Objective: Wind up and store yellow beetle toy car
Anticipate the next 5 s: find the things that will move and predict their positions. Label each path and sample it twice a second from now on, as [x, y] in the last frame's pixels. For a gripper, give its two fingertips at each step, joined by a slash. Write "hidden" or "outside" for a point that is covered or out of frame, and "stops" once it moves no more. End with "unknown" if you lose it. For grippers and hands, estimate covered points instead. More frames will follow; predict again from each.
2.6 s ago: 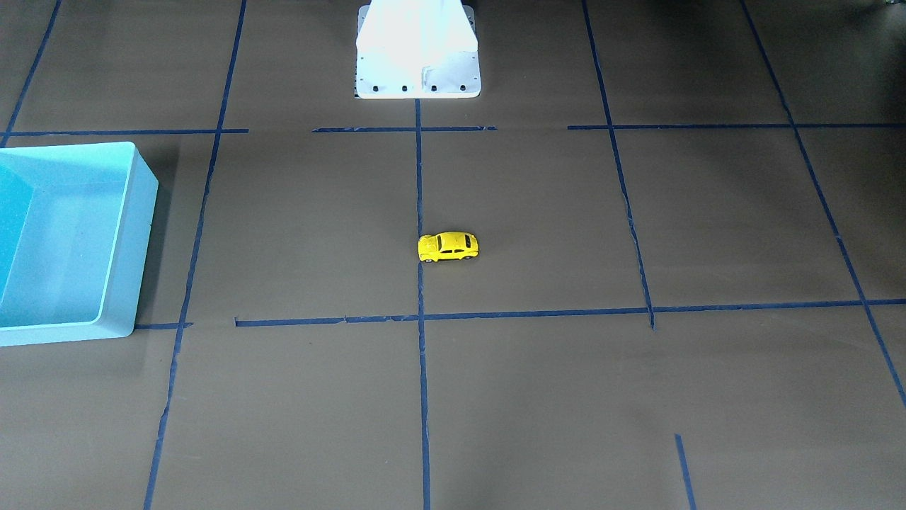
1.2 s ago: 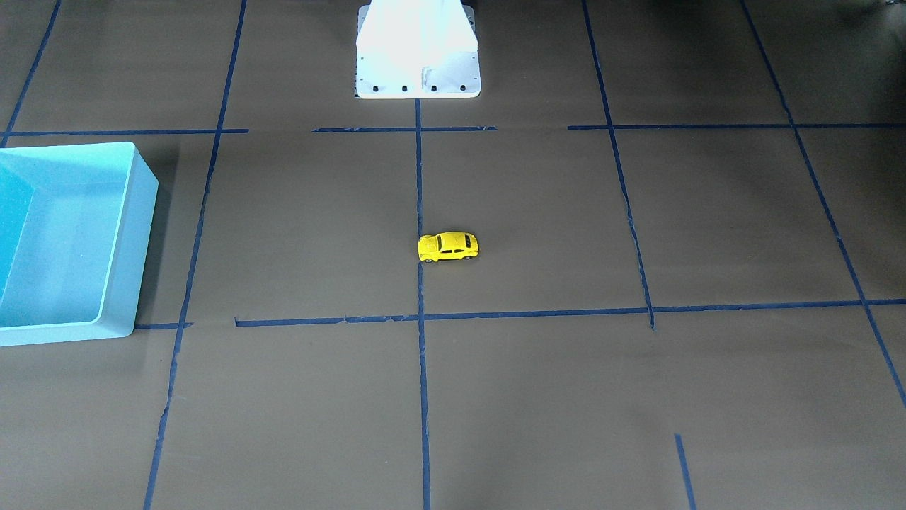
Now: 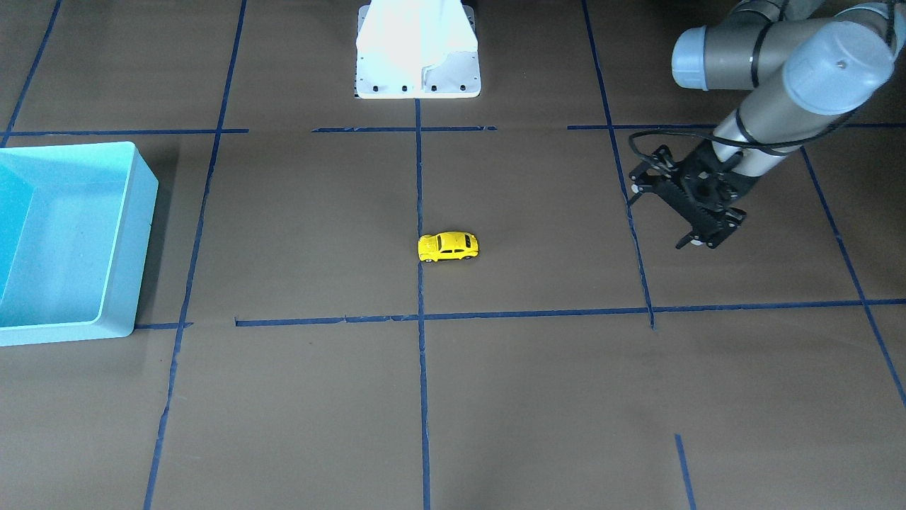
yellow beetle toy car: [449, 246] [449, 246] [449, 246] [449, 246] [449, 246] [449, 246] [448, 246] [439, 242] [430, 238] [412, 230] [403, 229]
robot's left gripper: [680, 245]/[635, 206] [540, 223]/[511, 180] [426, 210]/[405, 164] [408, 215]/[399, 168] [428, 246]/[430, 201] [434, 264]/[436, 220] [434, 271]/[435, 228] [430, 263]/[432, 228] [417, 253]/[419, 230] [387, 244]/[388, 220] [381, 240]/[382, 216]

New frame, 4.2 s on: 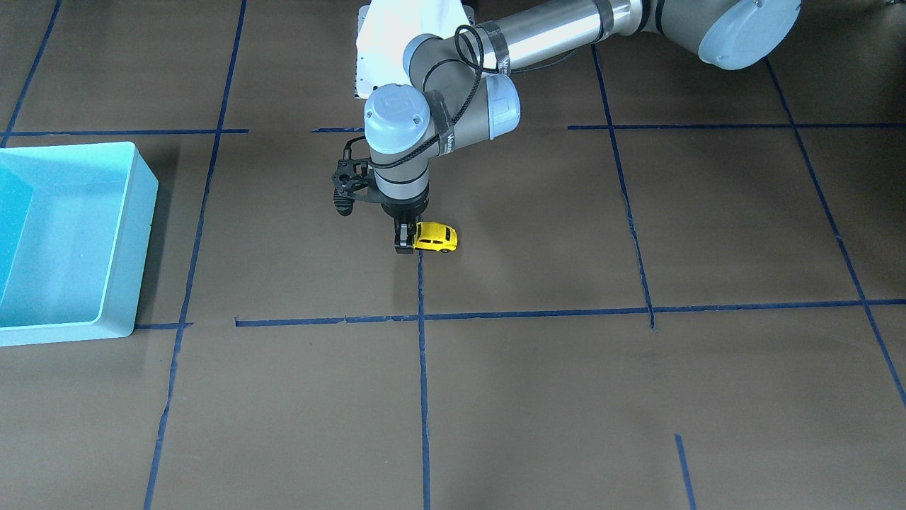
yellow beetle toy car: [428, 237] [404, 227] [403, 229] [402, 232] [404, 234] [408, 235] [417, 237] [426, 239] [438, 239] [451, 239] [464, 238]
robot's left gripper: [407, 250]/[409, 227] [384, 241]/[385, 217] [381, 241]/[382, 217] [382, 244]/[383, 221] [385, 246]/[387, 223] [390, 248]/[392, 225] [395, 249]/[396, 226] [405, 252]/[406, 229] [419, 254]/[420, 230] [430, 252]/[431, 230] [443, 252]/[444, 229]

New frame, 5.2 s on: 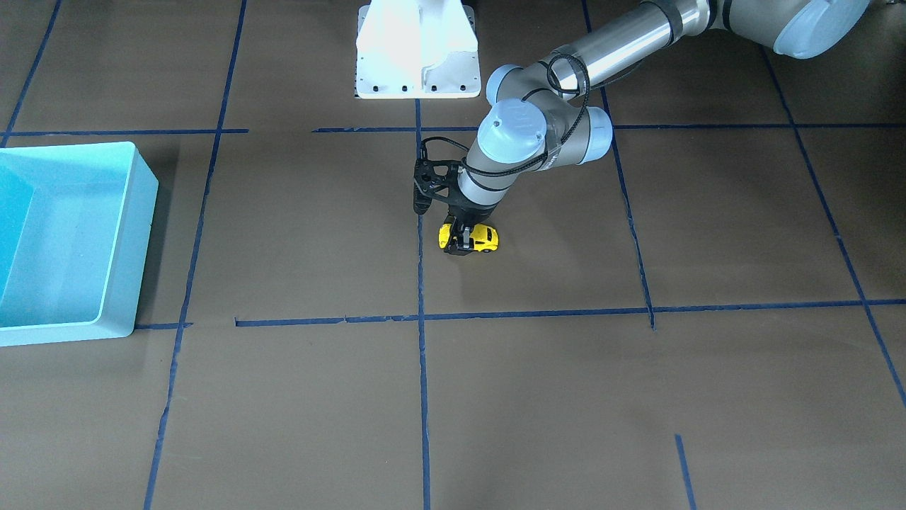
yellow beetle toy car: [469, 238] [479, 238] [490, 235] [501, 231] [489, 228] [473, 225] [441, 220] [284, 195] [187, 180] stops
robot's left gripper: [449, 252]/[449, 229] [461, 252]/[460, 229] [471, 250]/[472, 228] [481, 244]/[482, 222] [488, 243]/[489, 221] [491, 245]/[492, 222] [493, 253]/[496, 212] [495, 254]/[498, 214] [495, 254]/[498, 214] [509, 262]/[510, 220] [577, 278]/[564, 232]

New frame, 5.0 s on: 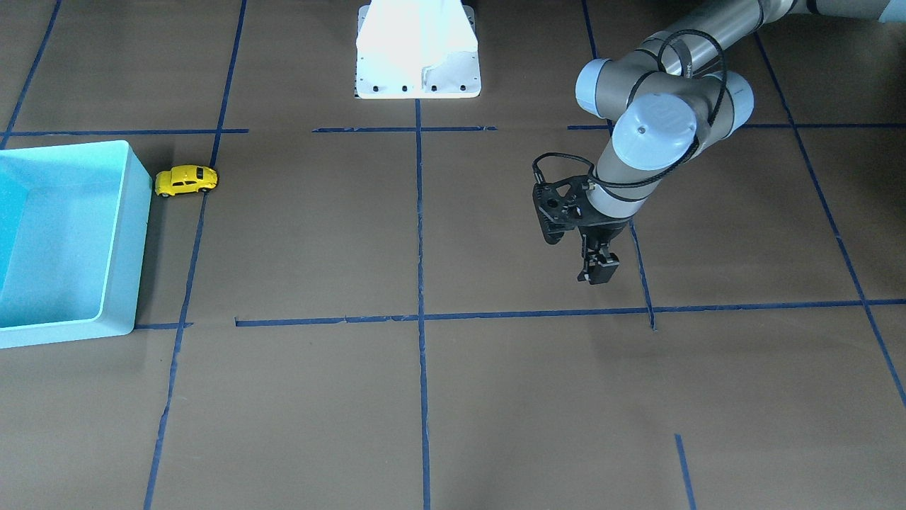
robot's left gripper: [581, 278]/[567, 233] [696, 293]/[661, 249] [846, 276]/[792, 242] outside/[905, 203] outside outside stops
robot's right gripper: outside outside [50, 188]/outside [159, 177]/[114, 222] [199, 159]/[169, 207] [209, 154]/[192, 201] [198, 150]/[187, 193] [203, 148]/[194, 189] [198, 148]/[192, 187] [194, 153]/[187, 192] [193, 155]/[187, 194]

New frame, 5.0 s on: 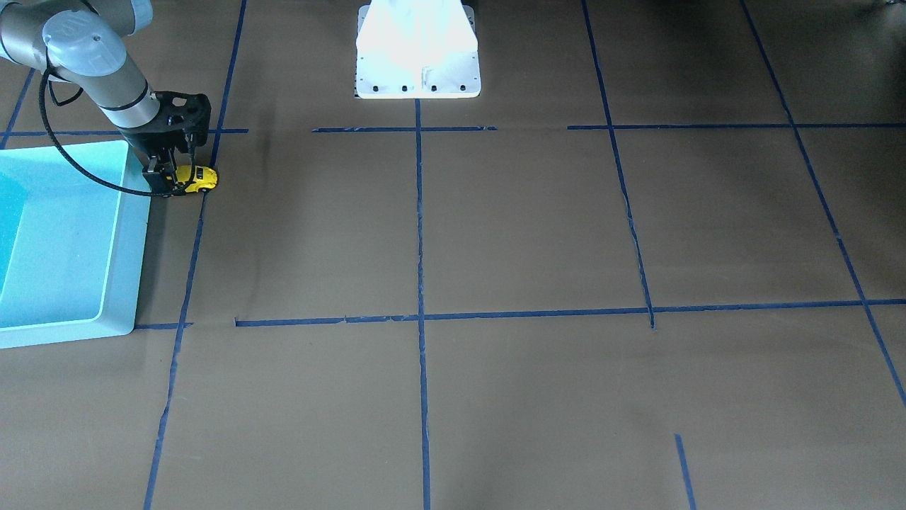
yellow beetle toy car: [187, 180] [188, 177] [189, 173] [143, 178] [93, 183] [48, 193] [44, 226] [66, 233] [74, 236] stops
robot's right gripper: [193, 155]/[188, 194] [197, 162]/[193, 190] [198, 164]/[196, 182] [200, 152]/[197, 173] [136, 163]/[132, 185] [55, 179]/[49, 202] [54, 215]/[47, 238] [79, 224]/[74, 246] [84, 223]/[80, 249] [77, 218]/[67, 264] [6, 211]/outside

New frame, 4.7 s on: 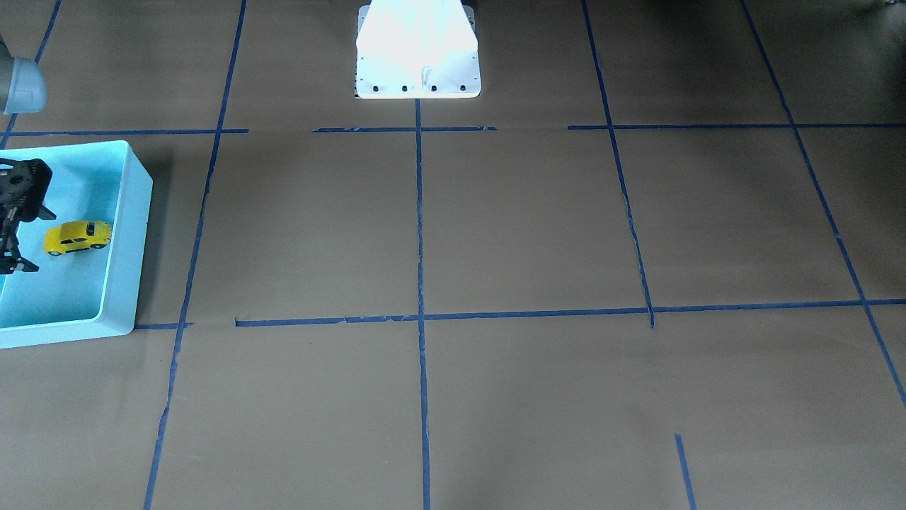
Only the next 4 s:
robot's right gripper: [58, 221]/[42, 268] outside outside outside outside outside outside stops

